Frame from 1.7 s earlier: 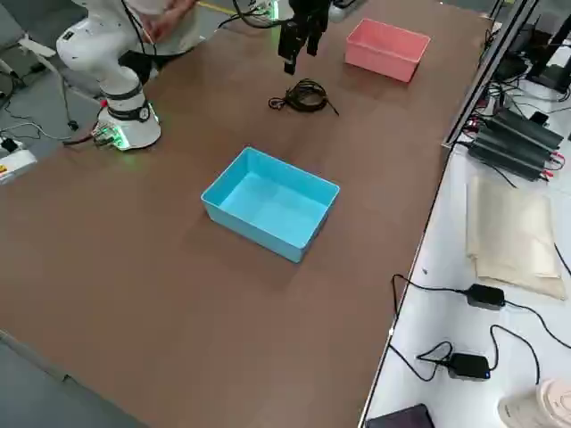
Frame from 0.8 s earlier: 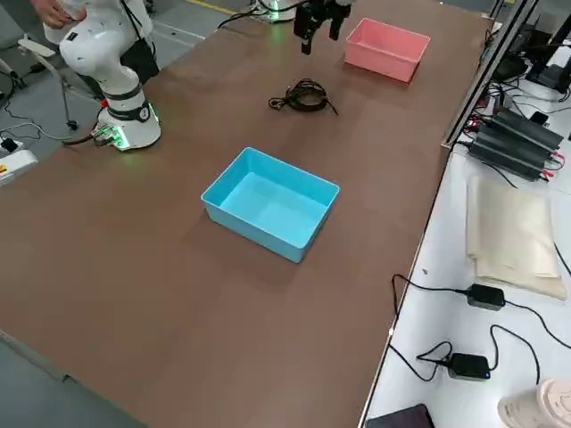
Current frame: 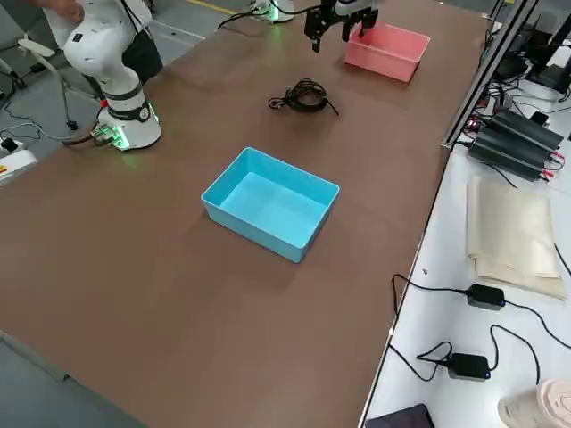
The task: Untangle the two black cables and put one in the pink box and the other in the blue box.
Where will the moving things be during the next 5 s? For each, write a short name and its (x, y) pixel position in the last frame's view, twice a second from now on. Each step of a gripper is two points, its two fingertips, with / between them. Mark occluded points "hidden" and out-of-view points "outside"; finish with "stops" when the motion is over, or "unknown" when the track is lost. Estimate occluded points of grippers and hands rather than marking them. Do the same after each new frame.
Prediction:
small black cable: (294, 100) (294, 100) (294, 100) (294, 100) (295, 99) (301, 95) (307, 91) (312, 82) (315, 71) (319, 61) (319, 56)
large coiled black cable: (309, 95) (309, 95) (309, 95) (309, 95) (312, 94) (318, 90) (324, 85) (329, 75) (333, 65) (338, 54) (340, 51)
left gripper: (316, 52)/(345, 40) (315, 63)/(342, 51) (313, 73)/(339, 61) (312, 82)/(335, 70) (310, 82)/(332, 70) (309, 76)/(332, 66) (309, 71)/(333, 62) (306, 67)/(330, 60) (302, 64)/(327, 58) (298, 61)/(324, 57) (294, 54)/(321, 52)
right gripper: (344, 31)/(361, 37) (334, 52)/(352, 59) (325, 73)/(342, 81) (318, 91)/(333, 99) (323, 95)/(330, 99) (330, 90)/(335, 93) (337, 86)/(341, 88) (342, 77)/(345, 78) (346, 67)/(350, 68) (351, 56)/(354, 58) (353, 53)/(356, 55)

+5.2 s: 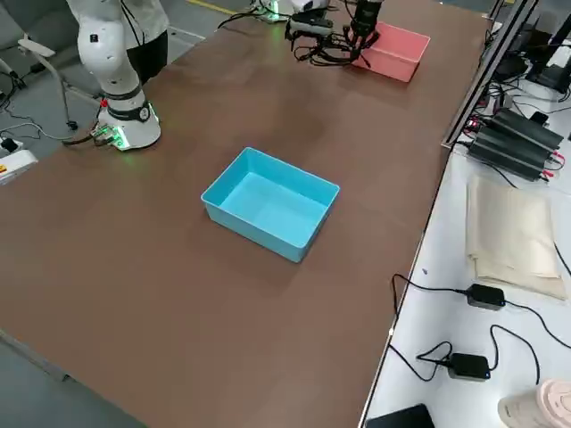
small black cable: (319, 55) (319, 56) (319, 57) (319, 58) (318, 58) (315, 61) (304, 71) (296, 99) (290, 131) (285, 161) (285, 185)
large coiled black cable: (340, 50) (340, 50) (340, 50) (340, 50) (339, 49) (341, 48) (353, 45) (364, 40) (375, 35) (385, 33) (389, 41)
left gripper: (292, 51)/(319, 49) (296, 53)/(318, 51) (300, 55)/(316, 54) (302, 58)/(314, 57) (303, 61)/(310, 60) (303, 68)/(307, 67) (300, 86)/(303, 85) (299, 116)/(303, 115) (299, 148)/(303, 147) (299, 175)/(304, 172) (294, 181)/(307, 170)
right gripper: (353, 53)/(357, 54) (353, 53)/(357, 54) (353, 53)/(357, 54) (353, 52)/(357, 54) (353, 52)/(356, 54) (355, 51)/(358, 53) (367, 49)/(370, 50) (379, 43)/(382, 44) (390, 36)/(394, 38) (400, 30)/(403, 32) outside

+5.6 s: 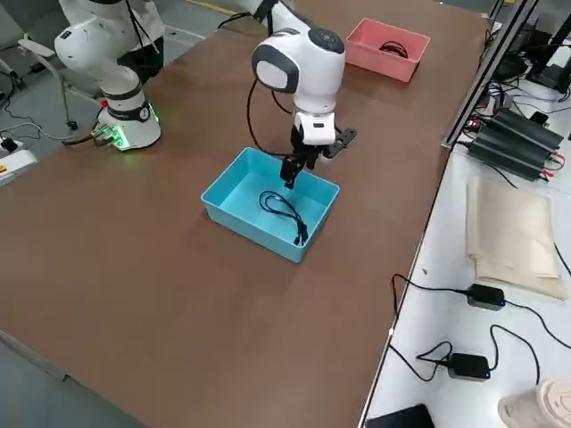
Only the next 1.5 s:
left gripper: (289, 187)/(310, 169) (277, 148)/(299, 129) (264, 108)/(288, 90) (254, 77)/(278, 59)

